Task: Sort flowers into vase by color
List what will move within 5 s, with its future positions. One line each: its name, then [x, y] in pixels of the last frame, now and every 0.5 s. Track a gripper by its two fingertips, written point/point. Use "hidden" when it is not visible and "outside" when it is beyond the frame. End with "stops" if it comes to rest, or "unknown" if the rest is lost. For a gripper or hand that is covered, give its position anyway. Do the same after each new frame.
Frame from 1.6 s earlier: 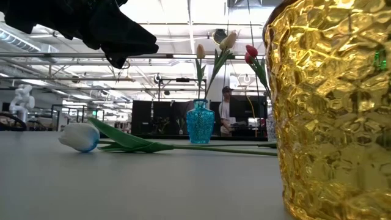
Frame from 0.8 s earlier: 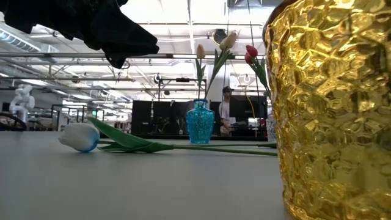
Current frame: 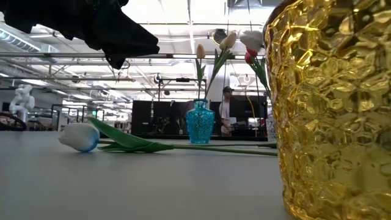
white tulip with green stem: [287, 49] [257, 27] [232, 9] hidden [187, 6] [173, 9] [160, 12] [147, 15] [193, 8] hidden hidden
robot's left gripper: [158, 49]/[156, 42] [158, 50]/[156, 43] outside outside outside outside outside outside outside outside outside
robot's right gripper: [296, 72]/[296, 72] [237, 27]/[237, 27] outside outside outside outside outside outside outside outside outside

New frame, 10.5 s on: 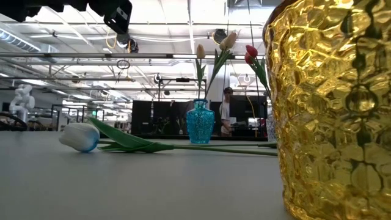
robot's left gripper: outside outside [169, 27]/[171, 24] [172, 38]/[175, 36] [173, 40]/[175, 38] [174, 41]/[176, 38] [174, 43]/[176, 40] stops
robot's right gripper: outside [317, 55]/[323, 59] [335, 89]/[331, 82] [307, 101]/[301, 95] [298, 110]/[292, 108] [296, 125]/[290, 122] [300, 145]/[293, 140] [294, 145]/[288, 140] [291, 144]/[287, 140] [299, 146]/[292, 142] [300, 149]/[293, 145]

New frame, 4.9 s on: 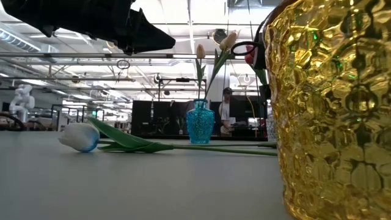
white tulip with green stem: [263, 145] [263, 145] [263, 145] [263, 145] [269, 138] [274, 101] [288, 85] [295, 89] [283, 89] [199, 58] [172, 49]
robot's left gripper: [174, 45]/[175, 42] [173, 44]/[175, 41] [173, 45]/[175, 42] [173, 45]/[175, 42] [173, 44]/[175, 41] [174, 44]/[175, 40] [174, 44]/[175, 41] [169, 61]/[169, 60] [175, 30]/[172, 26] [163, 43]/[160, 39] [162, 43]/[158, 39]
robot's right gripper: [298, 148]/[291, 145] [304, 155]/[297, 152] [305, 158]/[300, 155] [307, 157]/[306, 157] [318, 145]/[318, 145] [318, 117]/[318, 117] [328, 101]/[328, 101] [333, 109]/[333, 109] [295, 100]/[295, 100] [246, 82]/[246, 82] [213, 74]/[213, 74]

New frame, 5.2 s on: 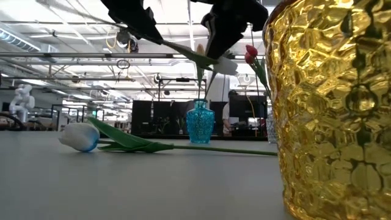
white tulip with green stem: [162, 42] [153, 38] [152, 38] [157, 43] [159, 45] [163, 43] [175, 25] [173, 4] [151, 1] [162, 2] [196, 9]
robot's left gripper: [162, 43]/[158, 38] [161, 43]/[157, 38] [161, 42]/[158, 39] [157, 44]/[156, 44] [157, 47]/[157, 47] [157, 51]/[157, 50] [182, 24]/[182, 23] outside outside outside outside
robot's right gripper: [207, 69]/[207, 69] [198, 63]/[198, 63] [196, 62]/[196, 62] [195, 61]/[195, 61] [196, 60]/[194, 60] [196, 39]/[195, 38] outside outside outside [325, 12]/[326, 17] [308, 11]/[313, 15]

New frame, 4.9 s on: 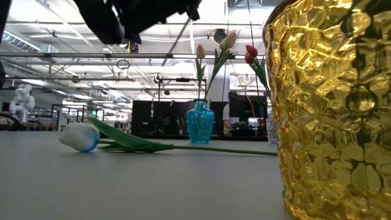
white tulip with green stem: [195, 7] [198, 13] [197, 12] [197, 10] [195, 9] [195, 8] [202, 6] [217, 9] [242, 9] [258, 5] [259, 2]
robot's left gripper: outside outside outside outside outside outside outside outside [231, 6]/outside [202, 30]/[200, 25] [171, 4]/outside
robot's right gripper: [312, 10]/[316, 15] [292, 18]/[299, 22] outside outside outside outside outside outside outside outside outside

